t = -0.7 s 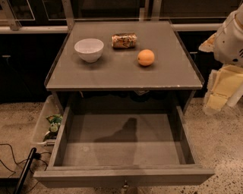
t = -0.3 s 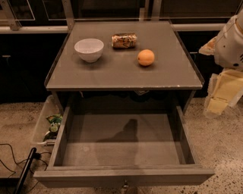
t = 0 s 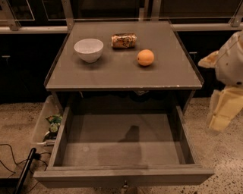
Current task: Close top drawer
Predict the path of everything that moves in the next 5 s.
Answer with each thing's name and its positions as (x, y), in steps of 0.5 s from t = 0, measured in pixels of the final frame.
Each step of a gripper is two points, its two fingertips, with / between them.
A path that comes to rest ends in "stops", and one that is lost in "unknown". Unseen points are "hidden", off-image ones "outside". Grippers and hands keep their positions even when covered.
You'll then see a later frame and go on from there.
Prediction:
gray wooden drawer: (124, 142) (124, 142) (124, 142) (124, 142) (124, 142) (124, 142) (124, 142) (124, 142) (124, 139) (124, 134) (124, 129)
robot gripper with yellow fingers: (198, 64)/(212, 133) (196, 113)/(203, 158) (195, 151)/(198, 163) (188, 160)/(190, 169) (178, 174)/(180, 180) (169, 185)/(172, 191) (166, 187)/(168, 192) (167, 186)/(168, 192) (167, 177)/(172, 192) (164, 164)/(169, 191) (159, 154)/(158, 160)

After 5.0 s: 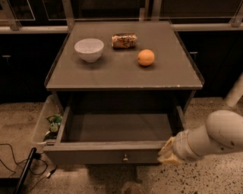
gray wooden drawer: (124, 129) (124, 122) (124, 119) (124, 117) (124, 117) (124, 113) (124, 110) (124, 109) stops
robot gripper with yellow fingers: (159, 154)/(158, 160) (158, 142)/(158, 146) (158, 138)/(158, 141) (159, 135)/(159, 143) (161, 131)/(159, 152) (163, 124)/(161, 156) (163, 117)/(161, 141) (164, 114)/(161, 131) (165, 110)/(164, 140) (167, 109)/(165, 143) (173, 105)/(170, 151)

